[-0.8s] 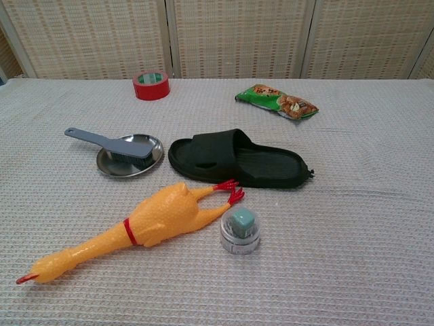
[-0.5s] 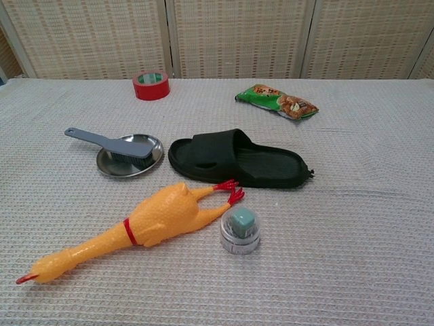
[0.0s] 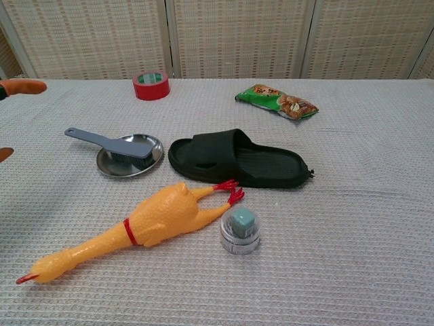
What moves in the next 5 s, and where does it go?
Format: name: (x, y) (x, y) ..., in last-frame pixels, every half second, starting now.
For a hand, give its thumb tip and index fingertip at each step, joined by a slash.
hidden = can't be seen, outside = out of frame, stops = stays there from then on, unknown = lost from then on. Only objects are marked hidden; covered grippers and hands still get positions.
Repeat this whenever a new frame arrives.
grey shoe brush: (112, 146) (112, 146) (112, 146) (112, 147) (109, 148) (108, 145) (108, 136) (110, 124) (146, 125) (169, 124) (193, 134)
left robot hand: (12, 150)/(45, 87) (101, 156)/(134, 110) (120, 160)/(153, 122) (127, 164)/(150, 143) (124, 161)/(142, 144) (123, 157)/(139, 141) (123, 149)/(139, 133) (127, 133)/(142, 116) (163, 134)/(178, 116) (186, 135)/(200, 117) (207, 145)/(221, 128)
right robot hand: outside outside outside outside outside outside (433, 155)/(389, 116) (378, 171)/(327, 139) (338, 187)/(291, 161) (332, 192)/(285, 168) (330, 191)/(284, 167)

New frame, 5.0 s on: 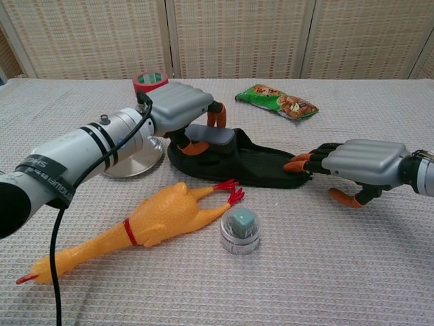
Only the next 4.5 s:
grey shoe brush: (193, 134) (185, 135) (187, 136) (186, 136) (175, 135) (128, 130) (109, 147) stops
left robot hand: (207, 145)/(221, 128) (201, 146)/(215, 128) (203, 147)/(217, 129) (202, 147)/(216, 128) (194, 145)/(207, 123) (143, 141)/(158, 122) (123, 158)/(141, 140) (117, 151)/(146, 121) (112, 146)/(150, 106) outside
right robot hand: (330, 191)/(284, 167) (331, 193)/(285, 168) (334, 193)/(288, 168) (337, 191)/(291, 168) (338, 190)/(292, 166) (340, 189)/(290, 158) (352, 177)/(292, 122) (398, 148)/(339, 91) (433, 126)/(376, 67) outside

